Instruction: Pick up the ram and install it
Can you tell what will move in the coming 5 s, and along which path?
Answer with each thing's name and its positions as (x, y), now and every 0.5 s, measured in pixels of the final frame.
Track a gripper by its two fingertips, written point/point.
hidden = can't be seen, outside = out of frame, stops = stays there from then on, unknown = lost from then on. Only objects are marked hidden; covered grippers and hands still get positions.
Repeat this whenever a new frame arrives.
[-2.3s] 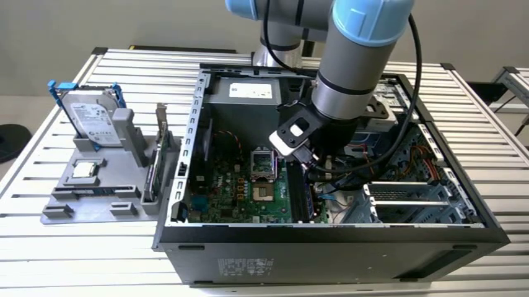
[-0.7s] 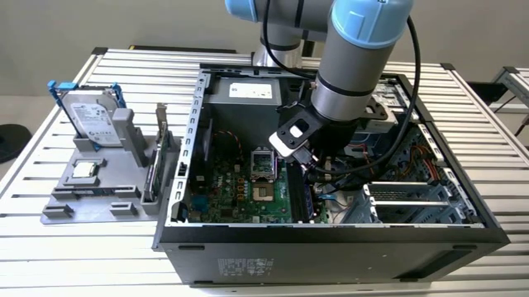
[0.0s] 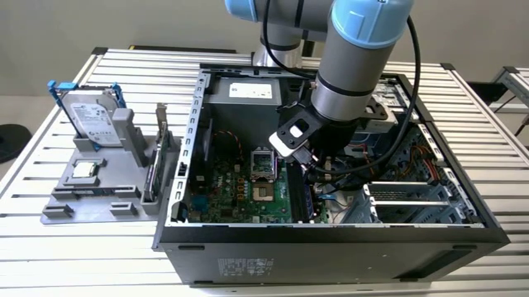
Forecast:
gripper: (309, 182)/(309, 182) (309, 182)/(309, 182) (309, 182)/(309, 182) (309, 182)/(309, 182) (309, 182)/(309, 182) (309, 183)/(309, 183) (309, 183)/(309, 183) (309, 181)/(309, 181) (311, 177)/(311, 177) (312, 173)/(312, 173) (315, 166)/(315, 166)

